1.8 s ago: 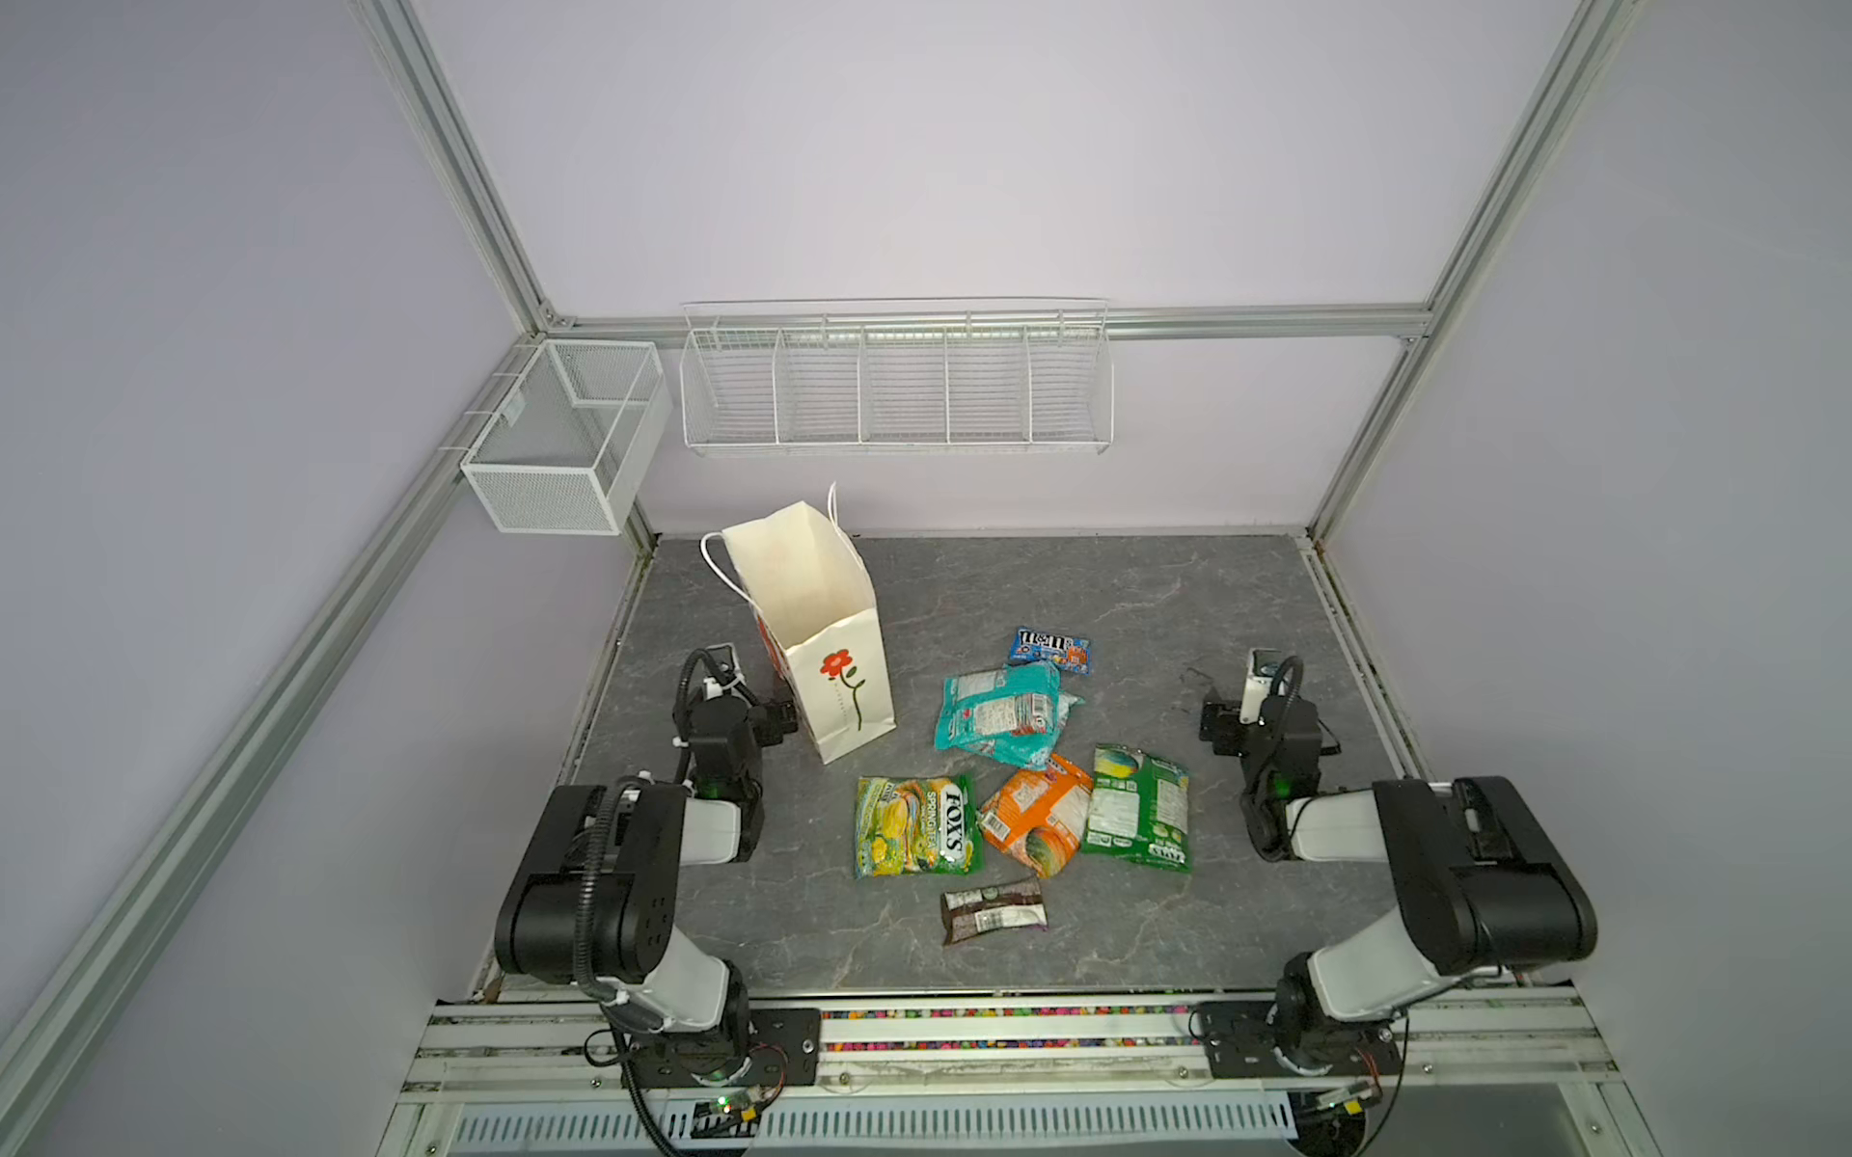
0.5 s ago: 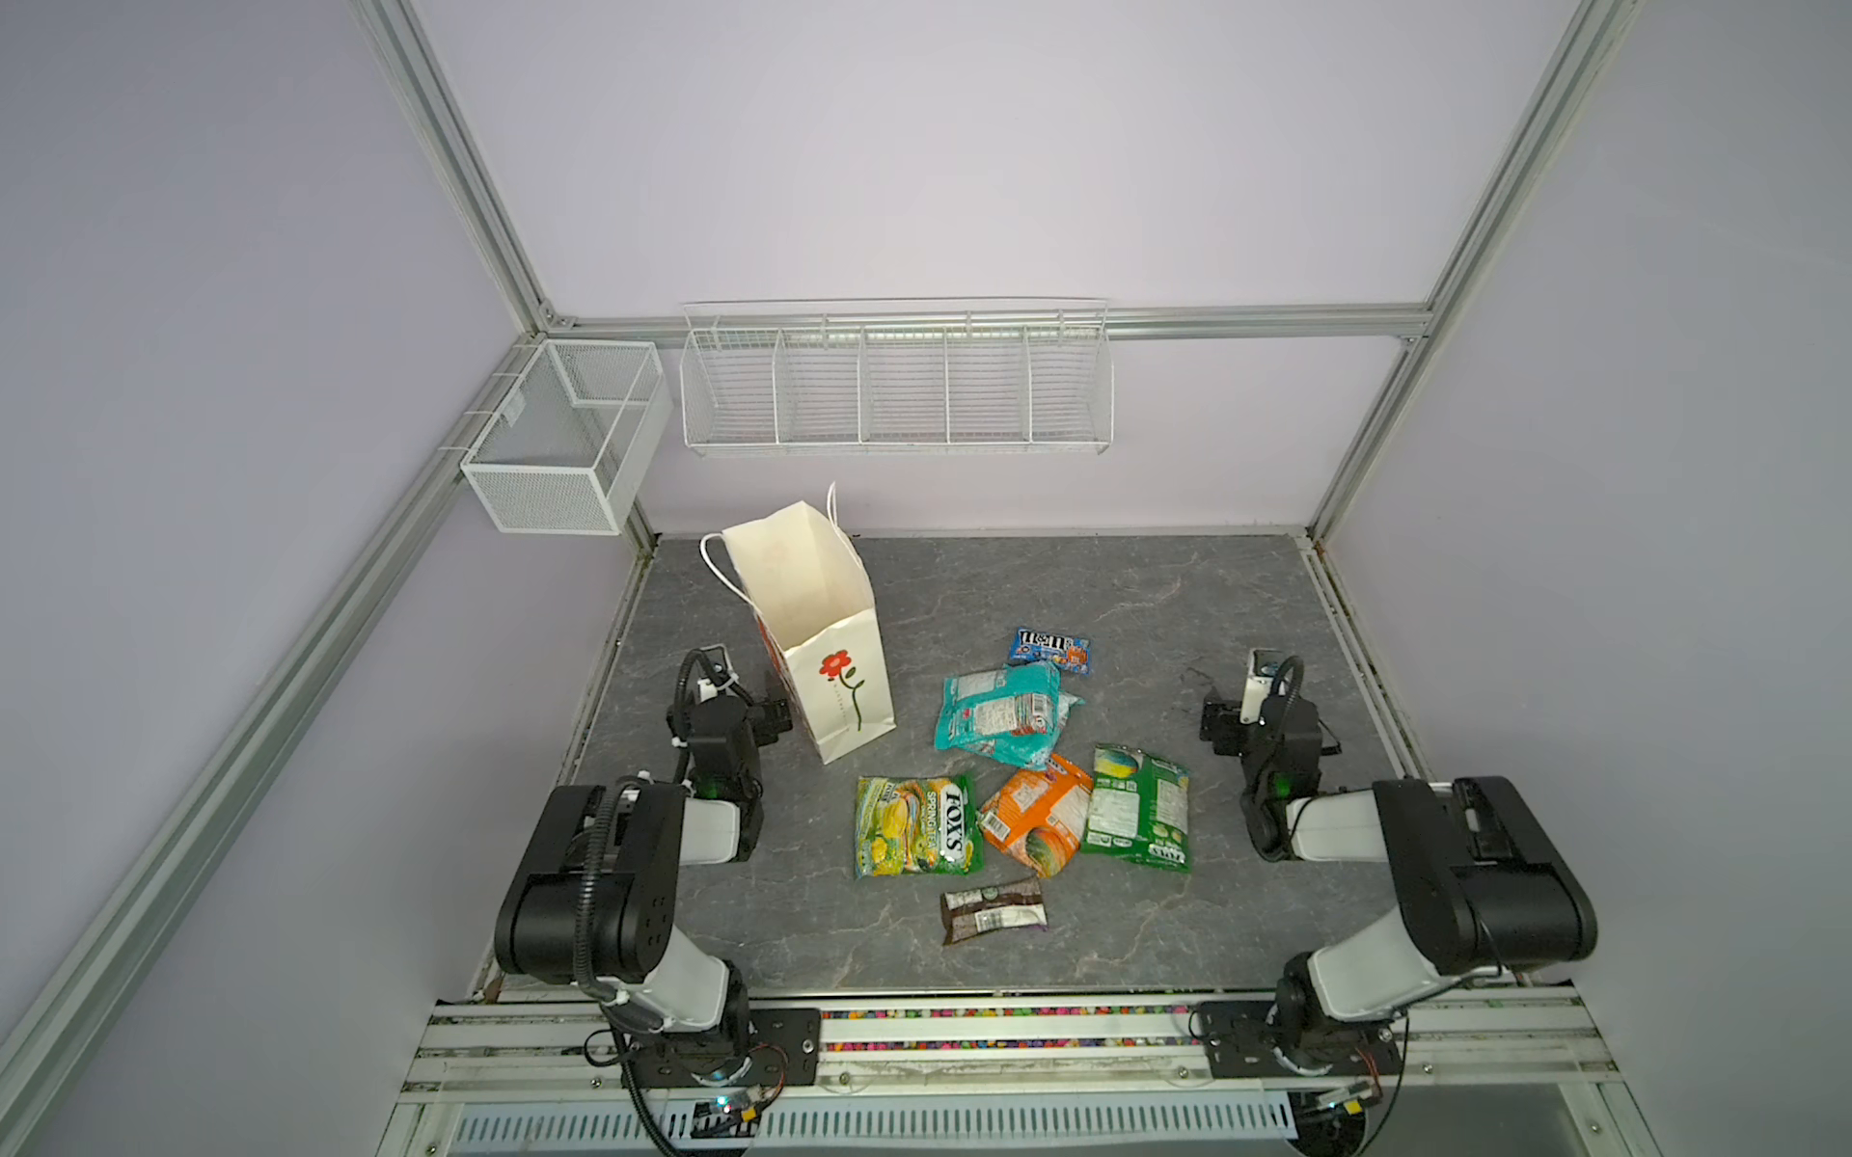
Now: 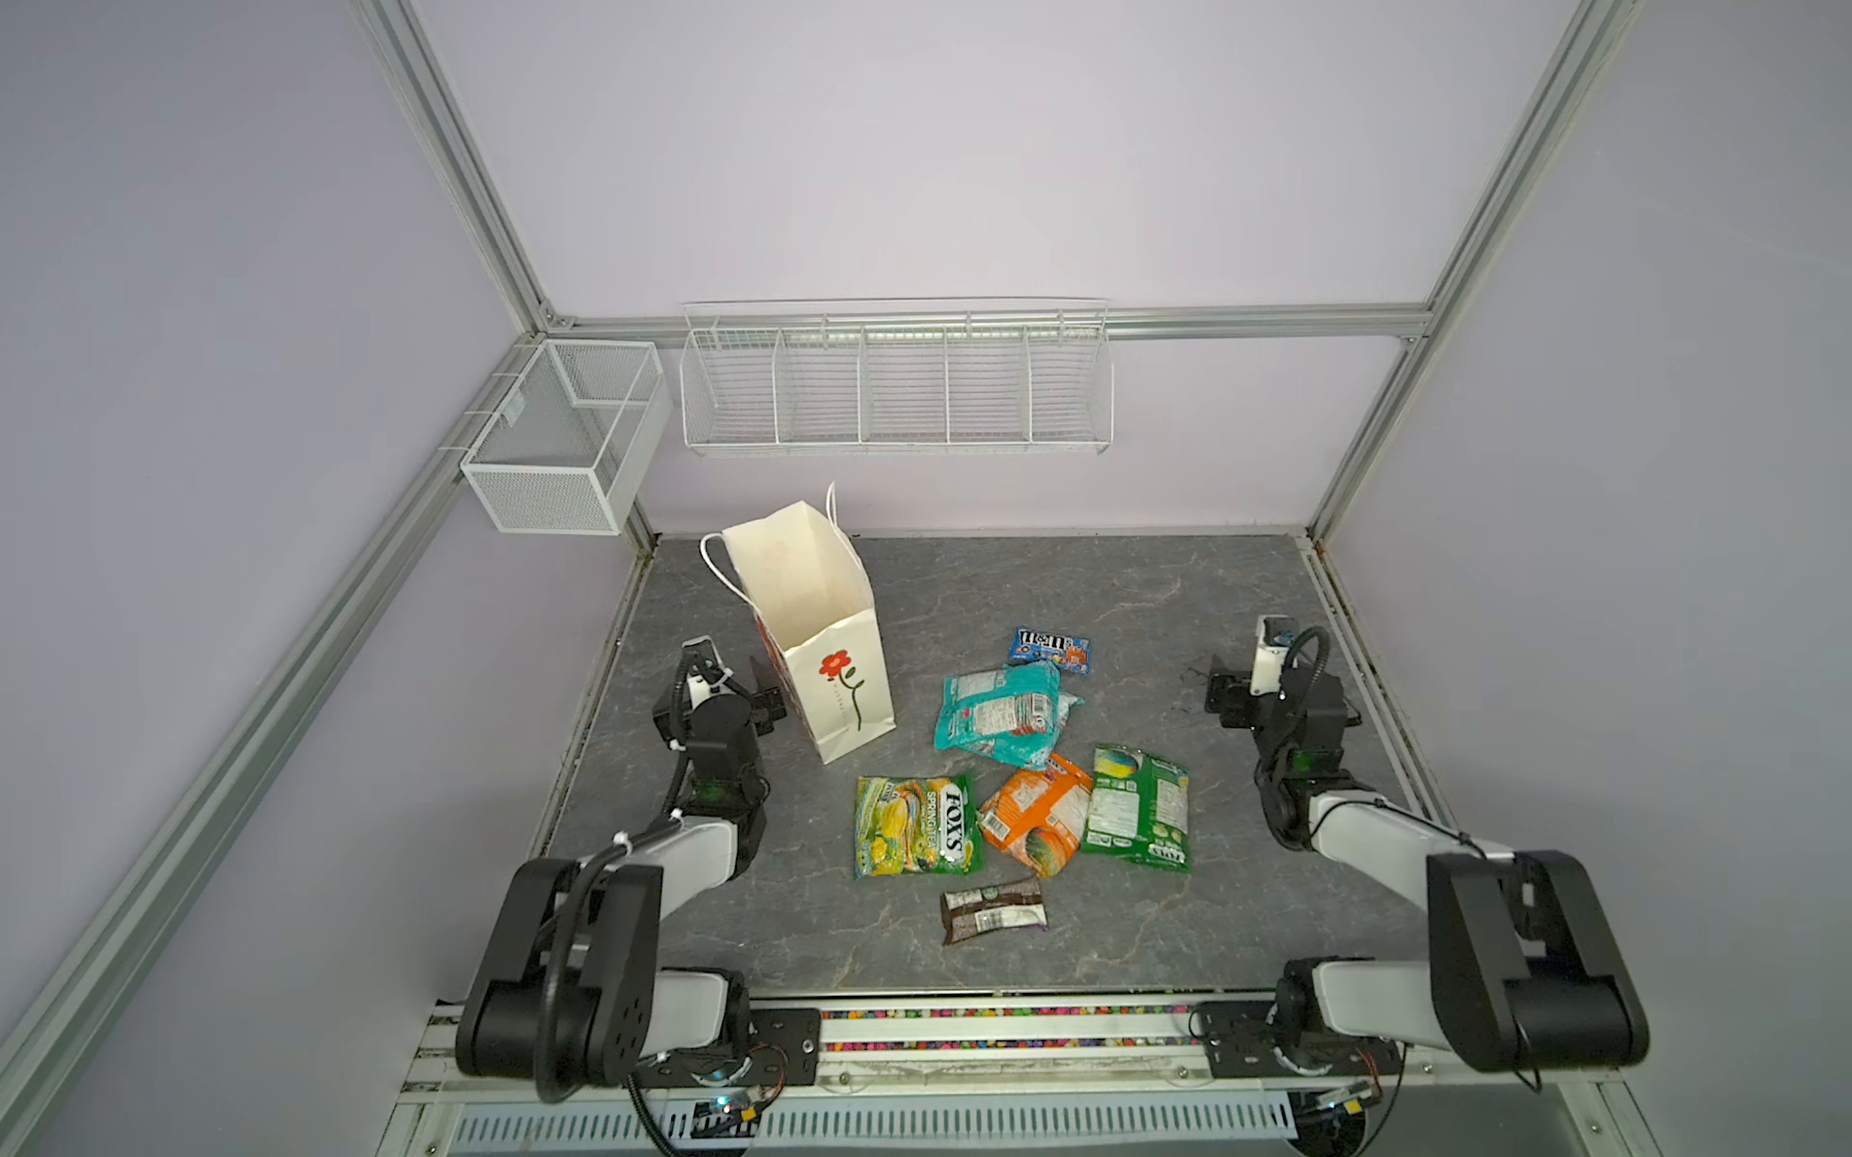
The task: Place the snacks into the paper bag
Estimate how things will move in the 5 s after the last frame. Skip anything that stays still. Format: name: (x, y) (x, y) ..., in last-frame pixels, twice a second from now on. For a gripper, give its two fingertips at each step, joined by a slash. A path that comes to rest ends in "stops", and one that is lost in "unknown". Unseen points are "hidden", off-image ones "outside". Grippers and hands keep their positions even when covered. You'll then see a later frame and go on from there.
white paper bag with red flower: (819, 625) (819, 625) (819, 625) (819, 625) (819, 625) (819, 625) (819, 625) (819, 625) (819, 622) (798, 640) (778, 658)
left gripper: (752, 674)/(776, 668) (744, 658)/(767, 672) (752, 663)/(774, 694) (796, 709)/(813, 752) (797, 706)/(813, 751) (798, 704)/(813, 750) (776, 587)/(799, 631) (758, 573)/(776, 605) (755, 593)/(764, 605) (732, 612)/(740, 624) (709, 632)/(716, 643)
right gripper: (1210, 700)/(1218, 665) (1236, 662)/(1253, 625) (1231, 660)/(1242, 622) (1163, 729)/(1140, 691) (1148, 791)/(1119, 750) (1132, 854)/(1098, 809) (1105, 888)/(1068, 842) (1097, 882)/(1062, 839) (1097, 879)/(1062, 836) (1088, 878)/(1055, 836) (1080, 877)/(1048, 836)

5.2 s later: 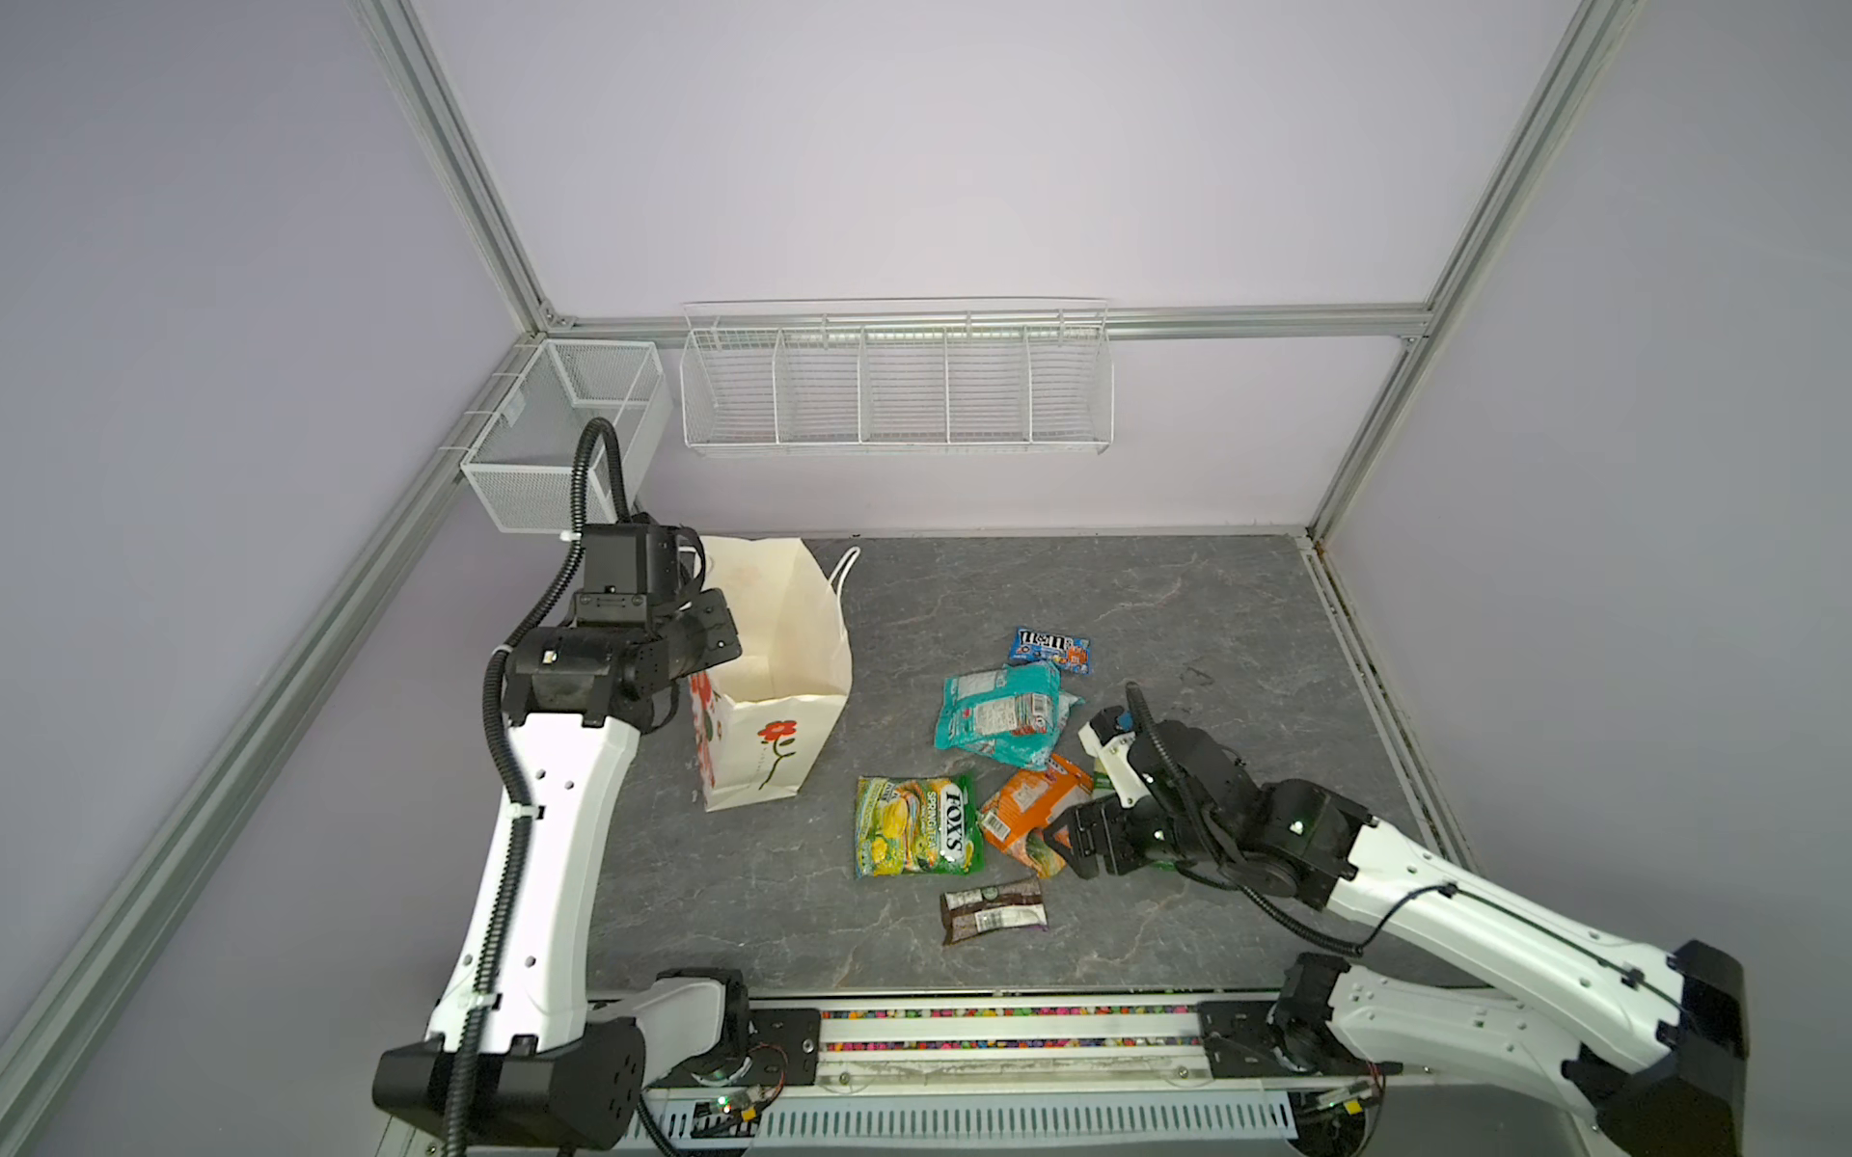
white paper bag with red flower: (770, 665) (778, 706) (786, 747) (791, 760) (796, 767) (796, 769) (796, 770) (798, 772) (800, 772) (807, 772) (816, 770)
yellow-green Fox's candy pouch: (917, 824) (917, 824) (917, 824) (917, 824) (917, 824) (917, 824) (917, 824) (919, 824) (922, 823) (954, 811) (992, 798)
left gripper: (700, 639)/(706, 651) (706, 681)/(710, 693) (711, 723)/(714, 735) (715, 736)/(717, 747) (718, 741)/(721, 752) (718, 744)/(721, 755) (718, 746)/(721, 758) (720, 746)/(723, 758) (722, 748)/(725, 760) (729, 749)/(732, 761) (739, 743)/(742, 754)
right gripper: (1077, 876)/(1045, 836) (1046, 876)/(1014, 839) (1016, 876)/(984, 841) (998, 874)/(970, 842) (983, 871)/(960, 842) (972, 870)/(952, 841) (969, 858)/(958, 833) (967, 849)/(960, 831) (965, 836)/(959, 823) (976, 818)/(970, 806) (1000, 803)/(994, 791)

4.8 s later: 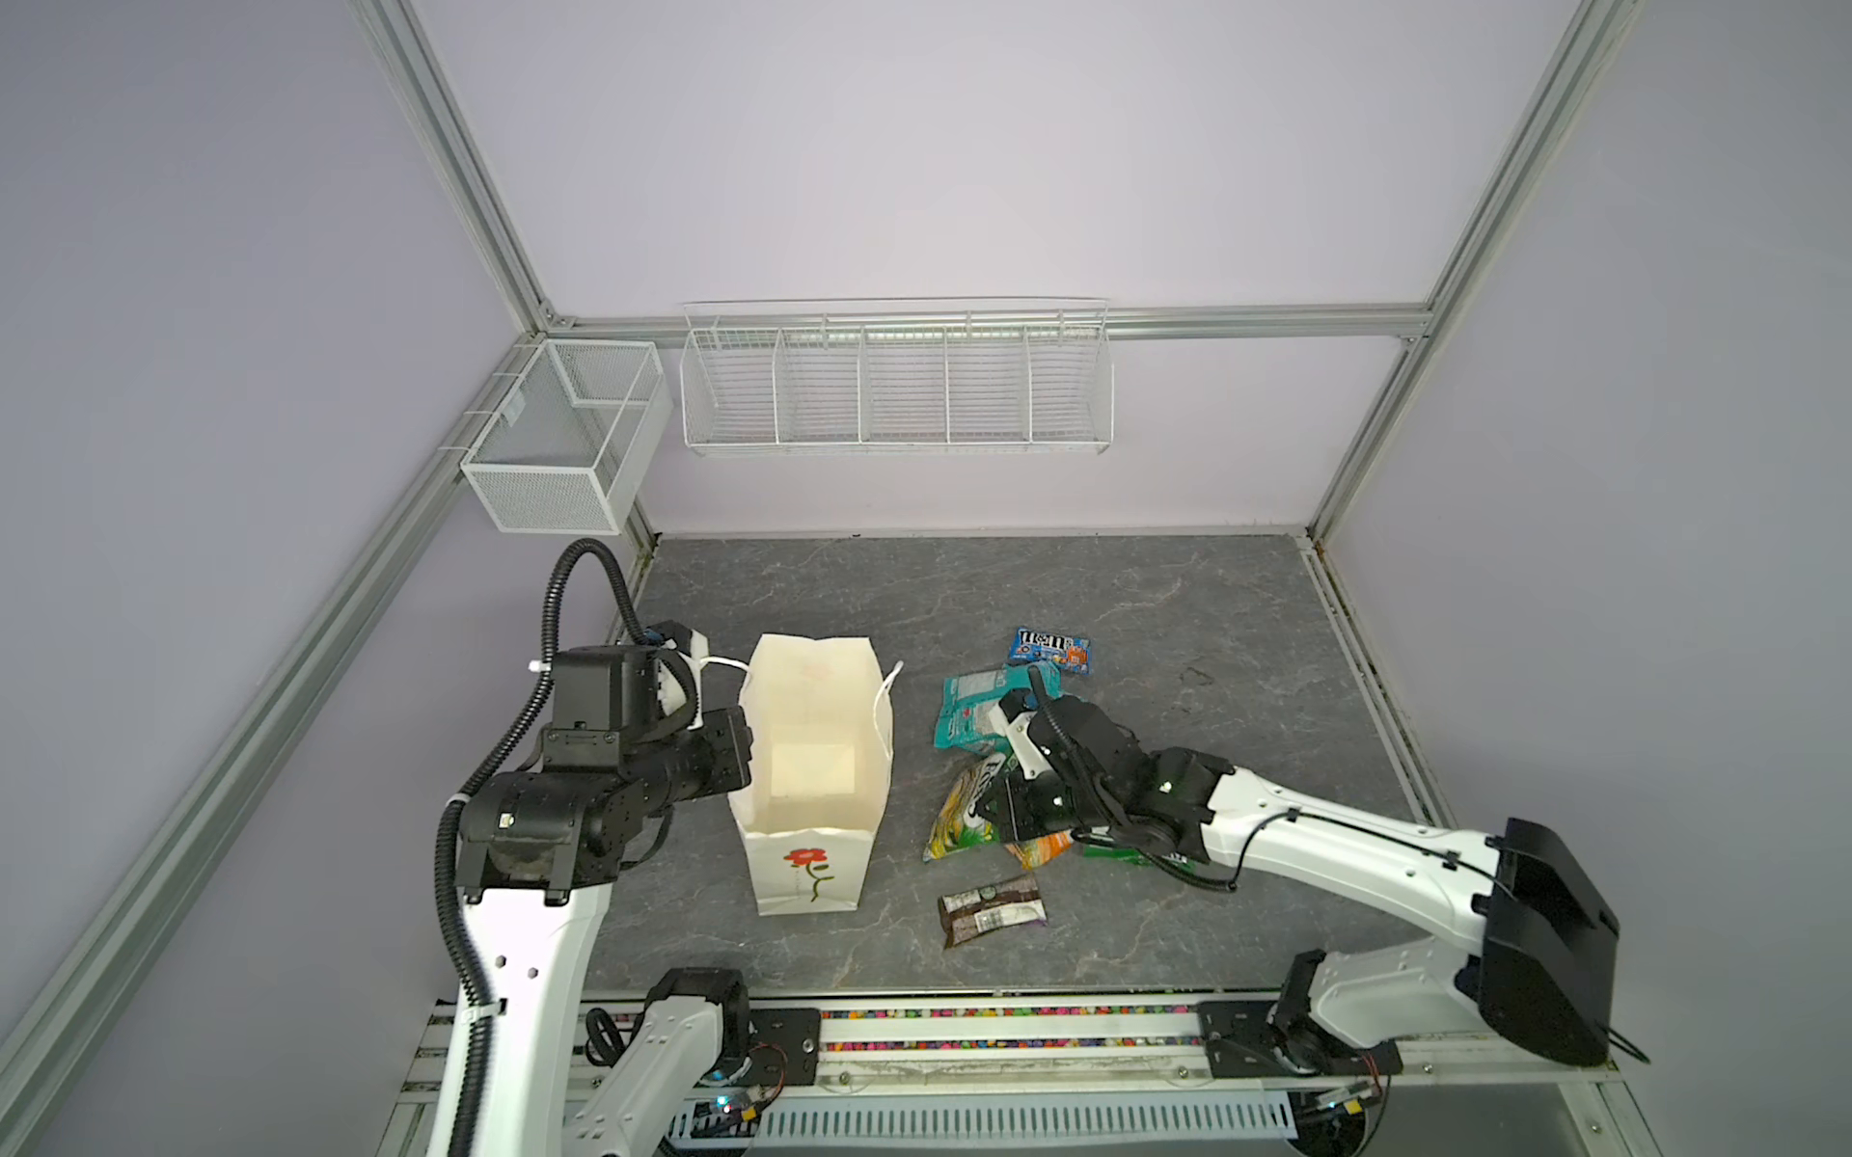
white paper bag with red flower: (813, 772) (819, 766) (824, 752) (830, 737) (836, 735) (828, 735) (832, 731) (836, 727) (841, 731) (831, 725) (852, 730)
yellow-green Fox's candy pouch: (978, 801) (1013, 793) (1043, 786) (1067, 782) (1077, 784) stops
left gripper: (735, 749)/(738, 761) (745, 733)/(748, 744) (754, 714)/(757, 725) (763, 696)/(766, 708) (770, 694)/(773, 706) (773, 688)/(776, 700) (778, 686)/(781, 697) (783, 683)/(786, 695) (791, 685)/(794, 697) (793, 676)/(796, 688) (815, 678)/(817, 690)
right gripper: (987, 807)/(981, 795) (1020, 797)/(1014, 785) (1045, 790)/(1041, 778) (1063, 786)/(1060, 775) (1071, 784)/(1068, 775) (1077, 781)/(1074, 772) stops

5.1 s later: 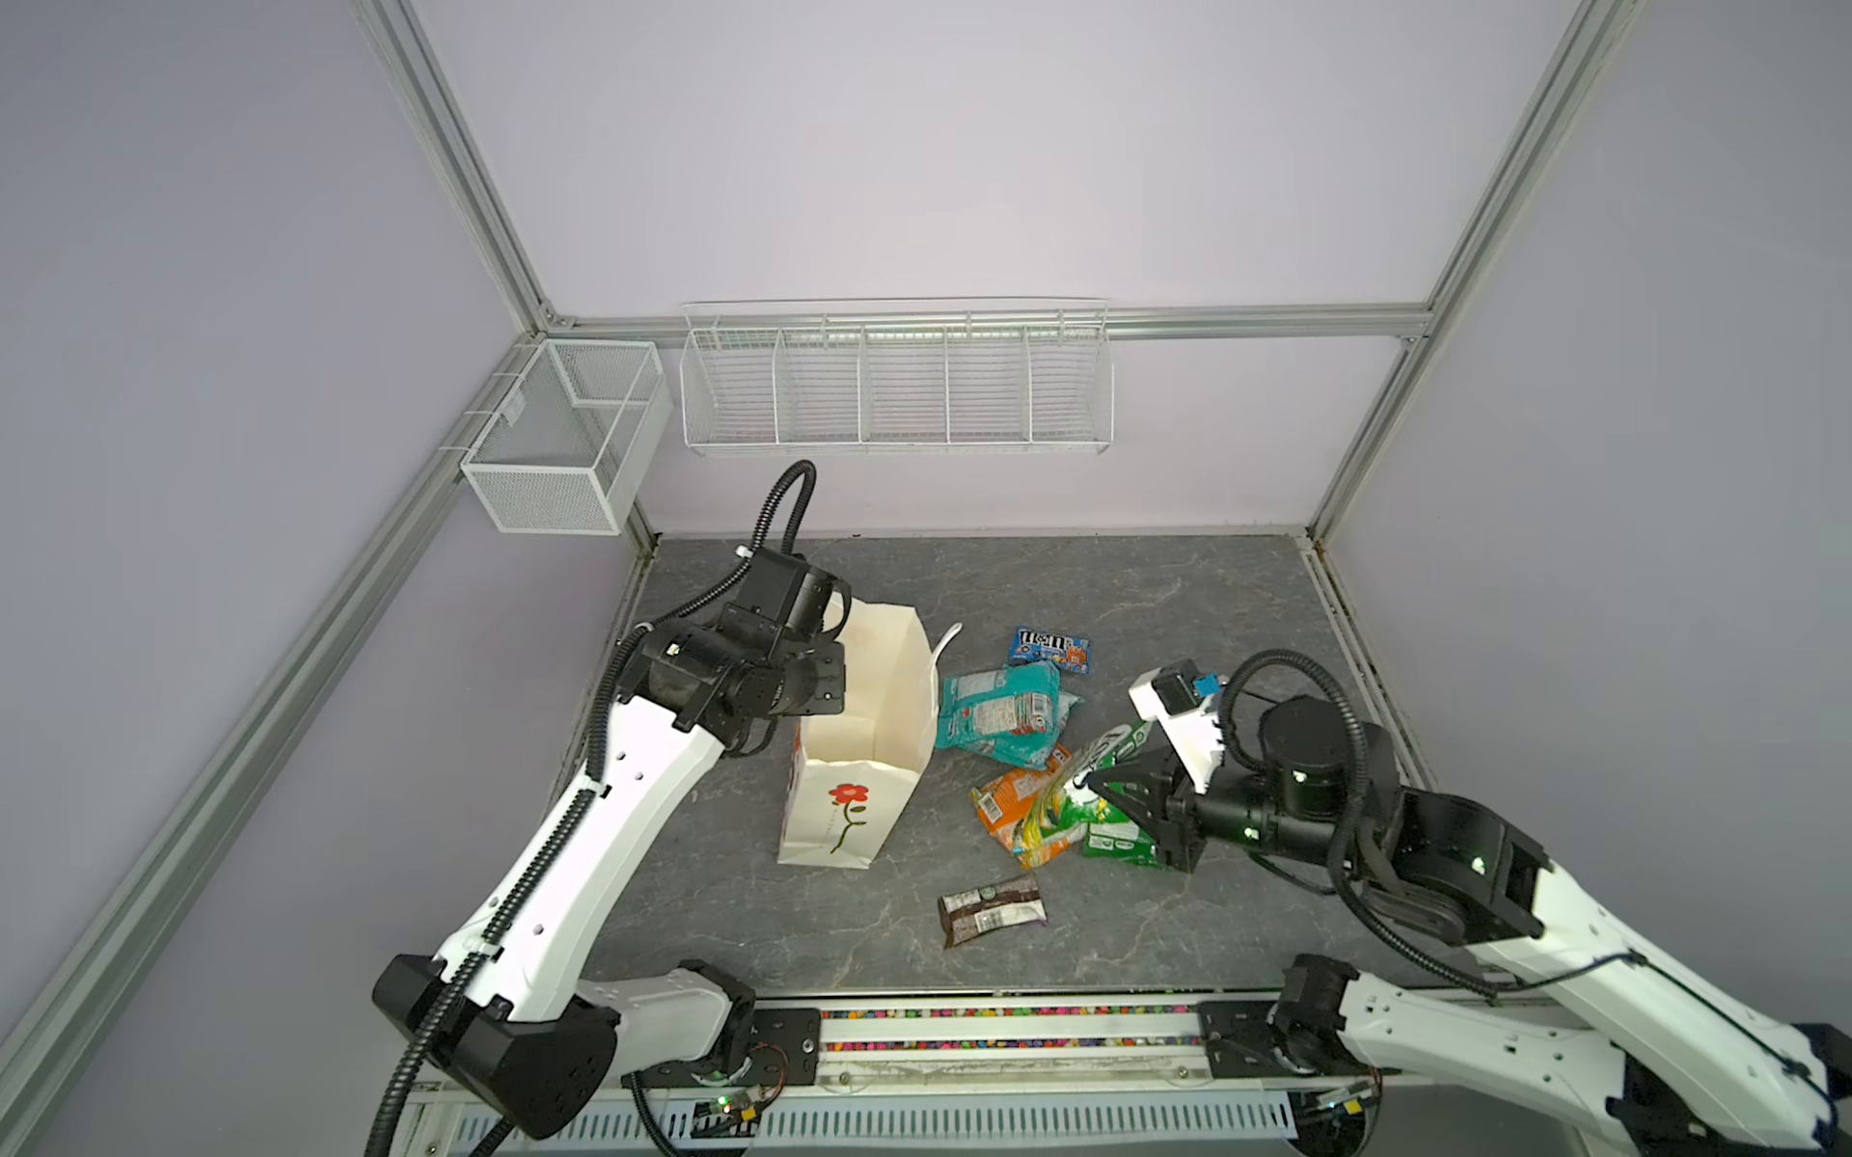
yellow-green Fox's candy pouch: (1082, 793) (1065, 759) (1025, 701) (944, 679) (932, 709) (938, 718) (939, 731) (922, 755) (906, 778) stops
right gripper: (1085, 784)/(1082, 775) (1076, 748)/(1073, 739) (1030, 684)/(1027, 676) (946, 668)/(943, 659) (924, 693)/(921, 684) (932, 712)/(929, 699) (942, 721)/(938, 689) (973, 734)/(984, 693) (1004, 748)/(1031, 700) (1048, 774)/(1089, 746) (1063, 806)/(1100, 786)

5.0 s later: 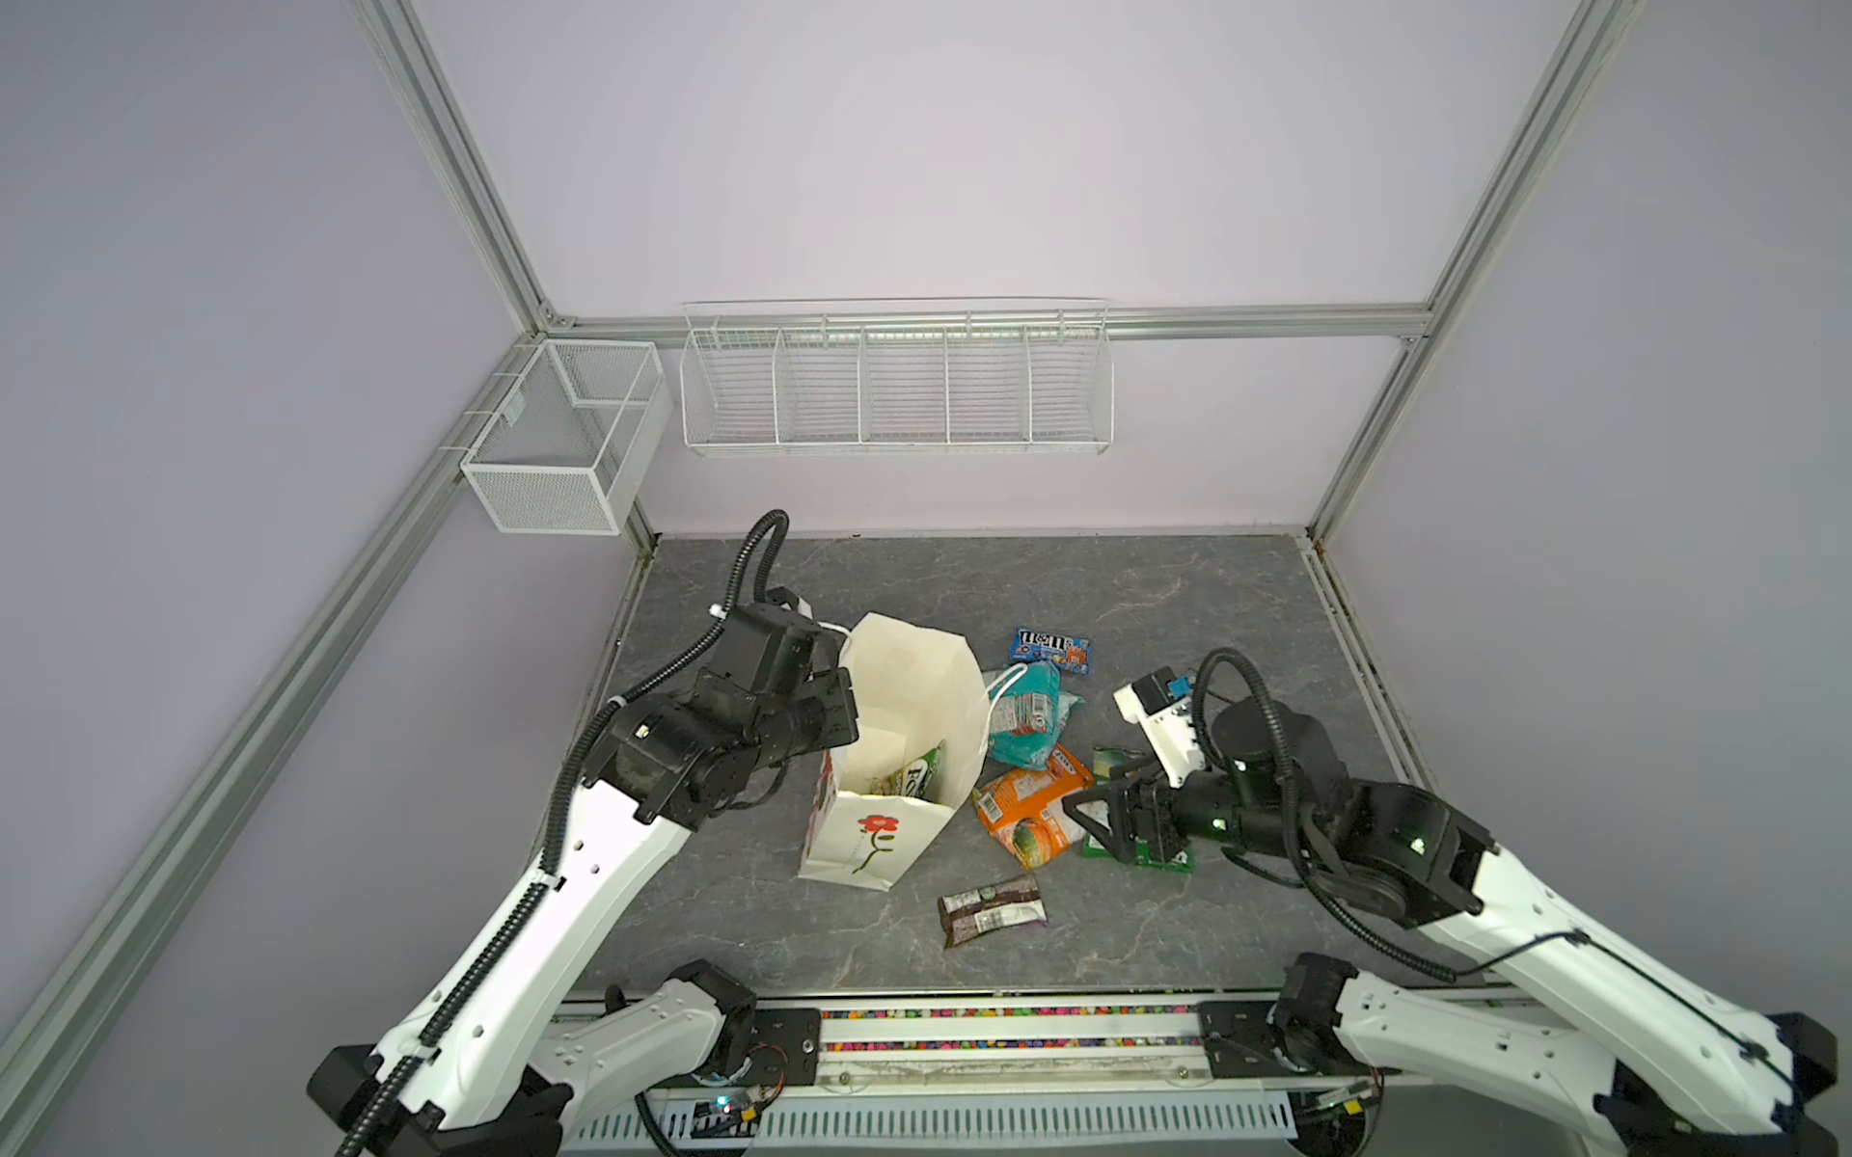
yellow-green Fox's candy pouch: (906, 781) (889, 786) (891, 771) (894, 756) stops
right gripper: (1062, 804)/(1100, 781) (1073, 829)/(1110, 857) (1055, 829)/(1093, 860) (1039, 838)/(1078, 870) (1034, 887)/(1078, 920) (1006, 917)/(1047, 945) (980, 905)/(986, 951) (977, 903)/(983, 950) (973, 900)/(978, 946) (976, 903)/(984, 947) (978, 908)/(984, 931)

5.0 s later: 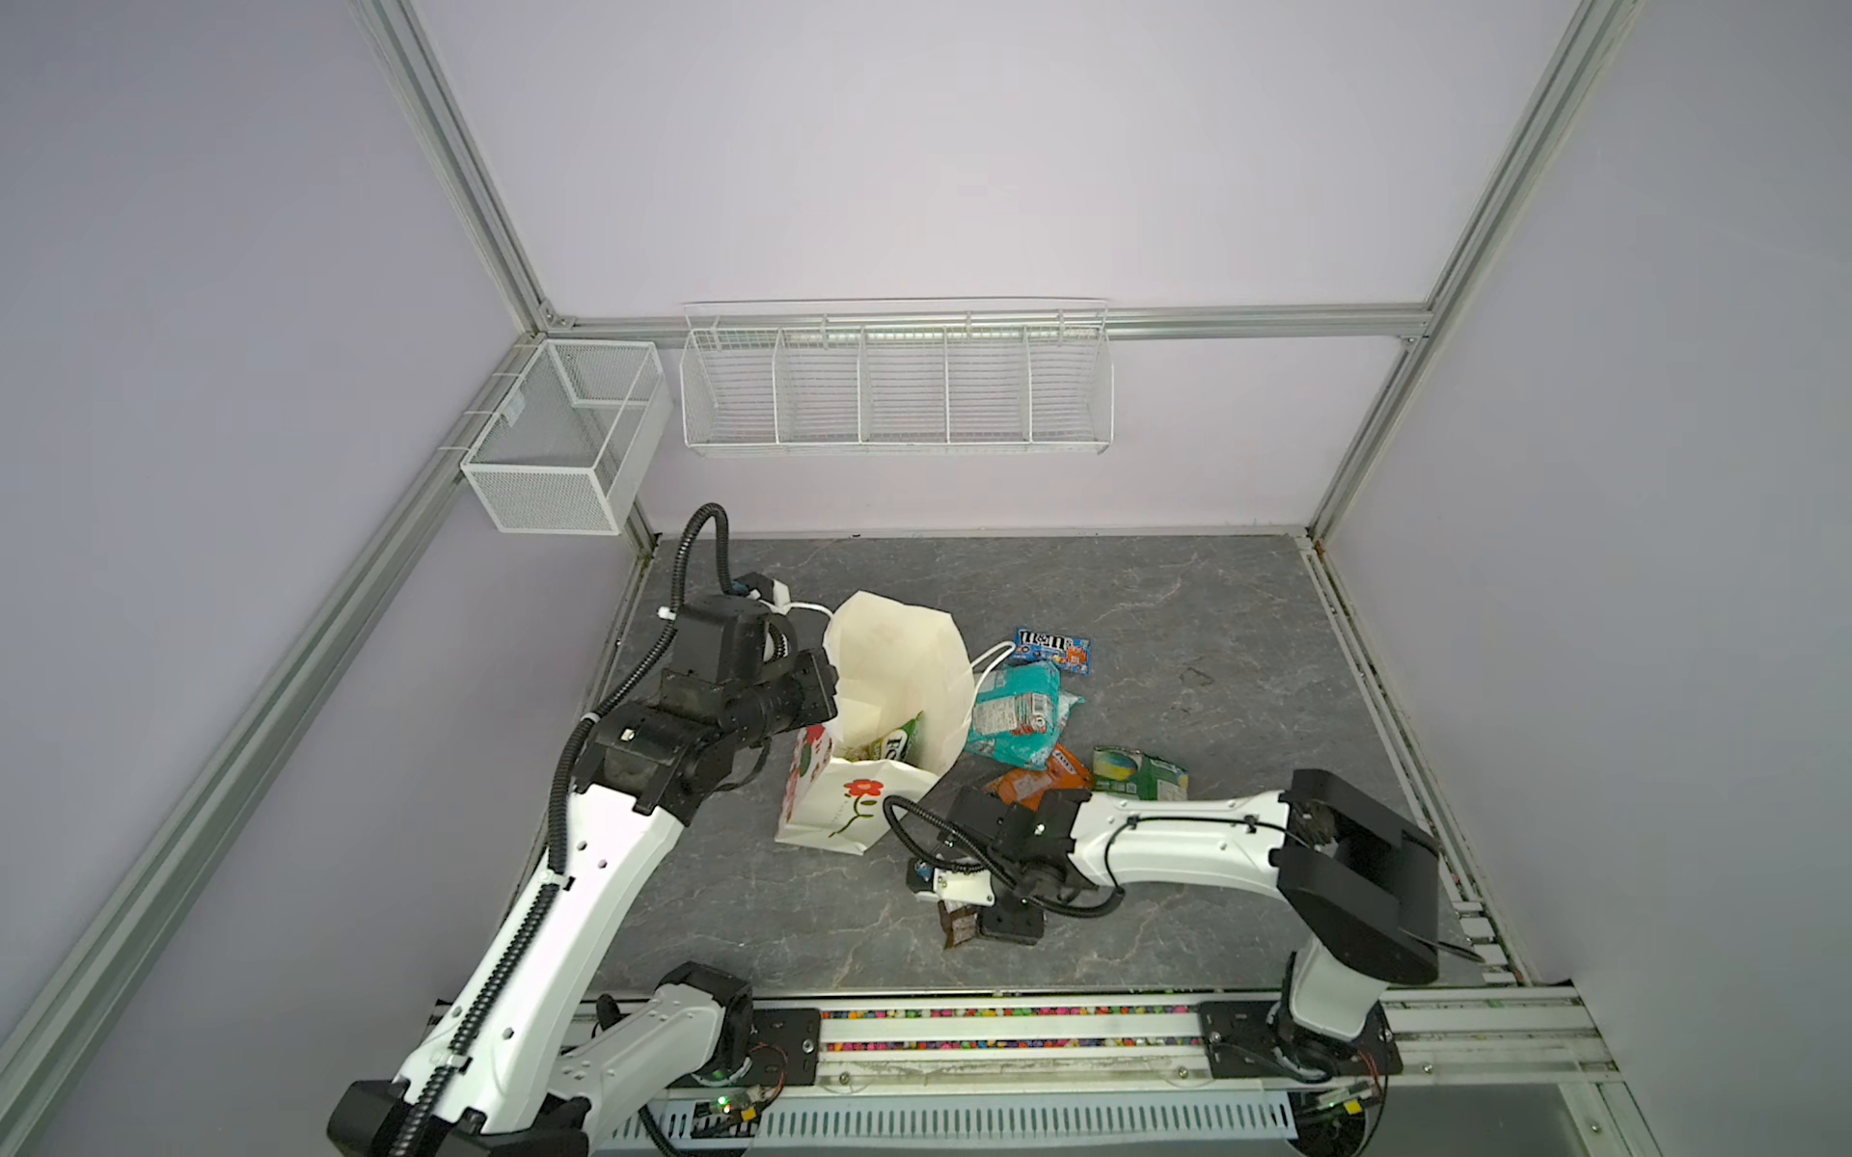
brown snack bar: (987, 914) (985, 910) (980, 903) (981, 880) (981, 846) (979, 802) (976, 756) (954, 723) (932, 703) (921, 679) (912, 665)
right gripper: (978, 908)/(984, 931) (978, 906)/(984, 928) (978, 900)/(984, 918) (983, 877)/(986, 892) (984, 851)/(987, 863) (979, 810)/(982, 821) (973, 767)/(974, 780) (951, 737)/(949, 749) (932, 721)/(929, 732) (920, 697)/(917, 708) (909, 683)/(906, 694)

